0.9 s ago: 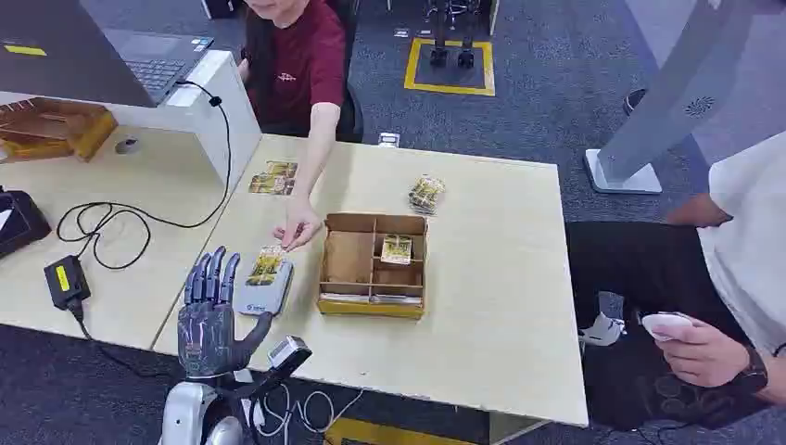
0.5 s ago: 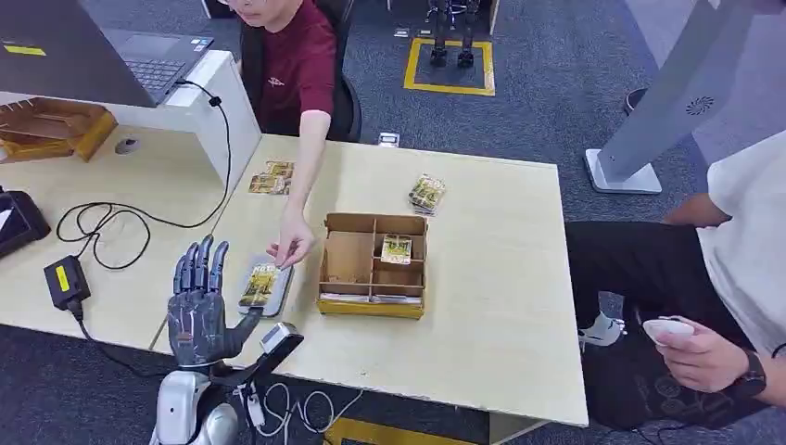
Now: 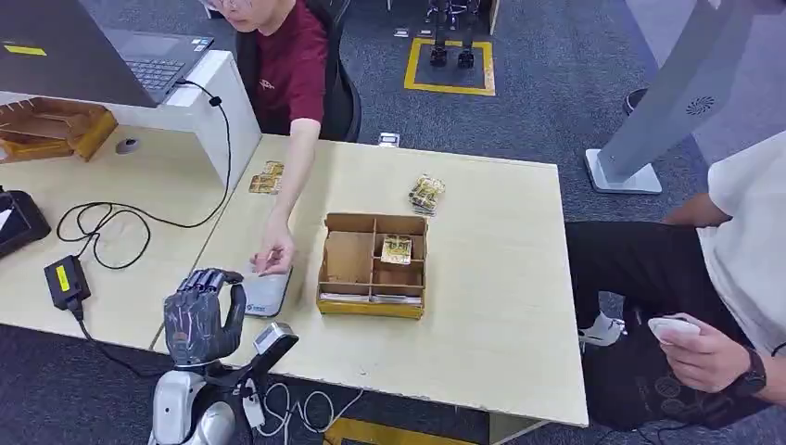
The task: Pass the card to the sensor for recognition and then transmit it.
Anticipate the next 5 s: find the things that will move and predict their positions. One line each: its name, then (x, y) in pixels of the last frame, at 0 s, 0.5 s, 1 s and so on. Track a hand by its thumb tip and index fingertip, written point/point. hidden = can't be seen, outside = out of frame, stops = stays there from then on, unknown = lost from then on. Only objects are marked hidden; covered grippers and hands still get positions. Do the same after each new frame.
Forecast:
yellow picture card: (244, 277) (243, 284) (247, 292) (253, 288) (247, 279) (244, 269) (243, 276) (241, 282) (239, 287) (242, 284) (243, 260)
yellow picture card: (270, 184) (270, 184) (271, 188) (282, 205) (279, 204) (281, 176) stops
yellow picture card: (282, 170) (282, 170) (282, 170) (282, 170) (282, 166) (281, 152) stops
cardboard box with dividers: (373, 266) (373, 266) (373, 266) (373, 266) (373, 266) (372, 261) (368, 241) (366, 233) (365, 229) (365, 232) (367, 249)
white handheld controller: (678, 334) (679, 335) (664, 330) (636, 330) (621, 331) (610, 332) (606, 334) (601, 334) (600, 332) (611, 322) (620, 304)
five-fingered robot hand: (237, 284)/(238, 275) (232, 284)/(232, 275) (229, 291)/(230, 280) (234, 287)/(236, 276) (227, 278)/(229, 267) (225, 268)/(227, 257) (229, 272)/(230, 261) (237, 276)/(235, 265) (241, 279)/(236, 268) (235, 279)/(231, 268) (223, 259)/(221, 248)
human hand on the left: (254, 259)/(258, 273) (262, 246)/(262, 261) (271, 186)/(273, 201) (292, 181)/(294, 195) (288, 186)/(285, 208) (330, 185)/(329, 202) (352, 191)/(357, 208) (332, 214)/(336, 229) (323, 232)/(323, 249) (325, 220)/(323, 239) (313, 190)/(316, 208)
human hand on the right: (667, 316)/(660, 334) (673, 312)/(659, 340) (664, 314)/(640, 340) (631, 310)/(616, 339) (618, 314)/(603, 343) (606, 315)/(589, 342) (602, 317)/(585, 344) (596, 317)/(581, 343) (594, 315)/(579, 340) (608, 305)/(590, 331) (617, 288)/(600, 312)

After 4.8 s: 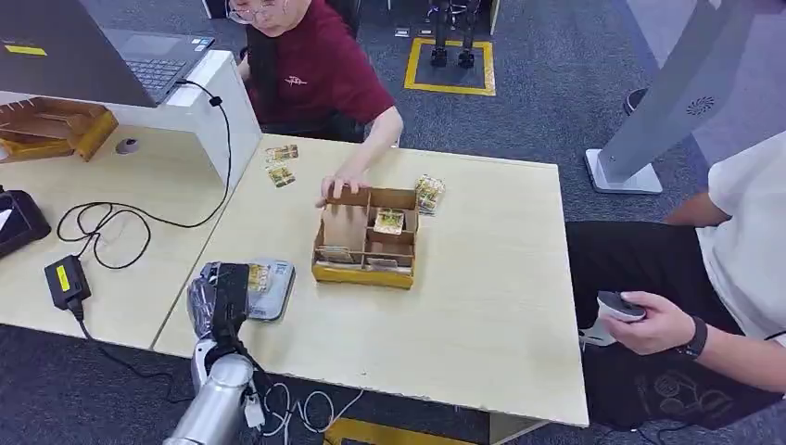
yellow picture card: (248, 277) (234, 236) (224, 201) (236, 186) (280, 155) (274, 159) (268, 164) (264, 167) stops
yellow picture card: (281, 176) (281, 176) (281, 176) (281, 176) (280, 176) (274, 174) (268, 173) (264, 172) stops
yellow picture card: (281, 152) (281, 152) (281, 152) (281, 152) (280, 153) (274, 158) (268, 162) (264, 165) stops
yellow picture card: (334, 254) (335, 289) (335, 316) stops
cardboard box with dividers: (366, 237) (369, 267) (372, 291) stops
white handheld controller: (624, 311) (614, 295) (606, 281) (637, 275) (740, 262) (715, 267) (689, 272) (673, 277) (669, 280) (665, 284) (697, 275)
five-fingered robot hand: (227, 274)/(226, 264) (216, 235)/(213, 225) (209, 204)/(204, 192) (228, 208)/(210, 188) (281, 239)/(224, 190) (305, 284)/(272, 231) (328, 329)/(319, 272) (341, 352)/(346, 294) (338, 340)/(343, 289) (335, 328)/(340, 285) (331, 319)/(336, 291)
human hand on the left: (324, 189)/(322, 204) (296, 191)/(306, 215) (267, 191)/(282, 219) (252, 181)/(249, 195) (289, 161)/(290, 170) (279, 163)/(275, 174) (270, 165)/(261, 178) (264, 165)/(253, 180) stops
human hand on the right: (623, 295)/(604, 320) (609, 277)/(593, 300) (600, 262)/(584, 283) (639, 260)/(613, 275) (758, 257)/(711, 253) (718, 261)/(691, 267) (679, 265)/(671, 280) (653, 270)/(658, 289) (650, 275)/(654, 293) (646, 281)/(650, 296) (679, 270)/(678, 285)

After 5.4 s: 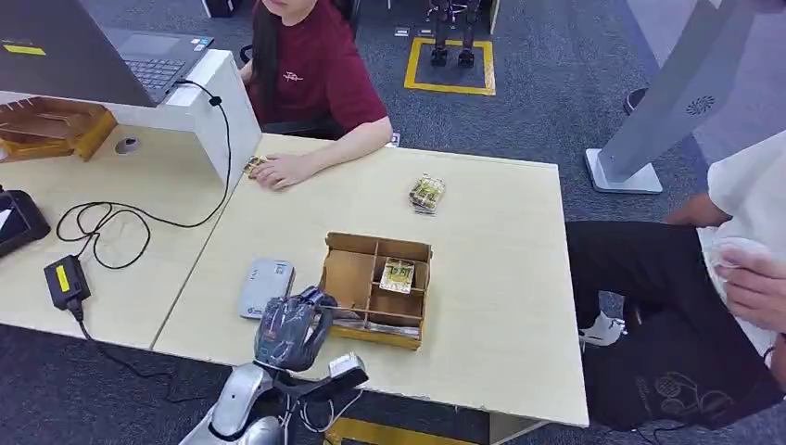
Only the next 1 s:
yellow picture card: (336, 313) (280, 232) (235, 167)
white handheld controller: (743, 261) (702, 269) (669, 275)
five-fingered robot hand: (328, 312)/(333, 301) (267, 233)/(269, 221) (217, 170)/(219, 157)
human hand on the right: (725, 252)/(718, 269) (686, 266)/(681, 282) (655, 278)/(651, 293)

